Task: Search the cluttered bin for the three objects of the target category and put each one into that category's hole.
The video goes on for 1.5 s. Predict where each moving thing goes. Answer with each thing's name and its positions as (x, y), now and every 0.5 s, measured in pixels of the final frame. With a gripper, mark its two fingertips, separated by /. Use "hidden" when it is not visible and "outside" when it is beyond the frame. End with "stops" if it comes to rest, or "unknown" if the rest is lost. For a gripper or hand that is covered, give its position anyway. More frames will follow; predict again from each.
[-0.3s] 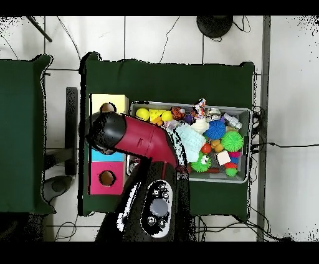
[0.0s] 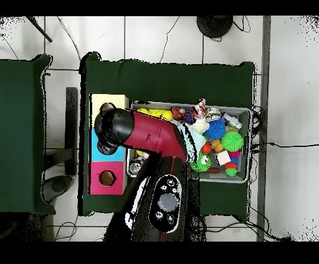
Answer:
gripper: (128, 126)/(135, 134) (155, 120)/(162, 129) (204, 130)/(204, 130) (220, 131)/(220, 131)

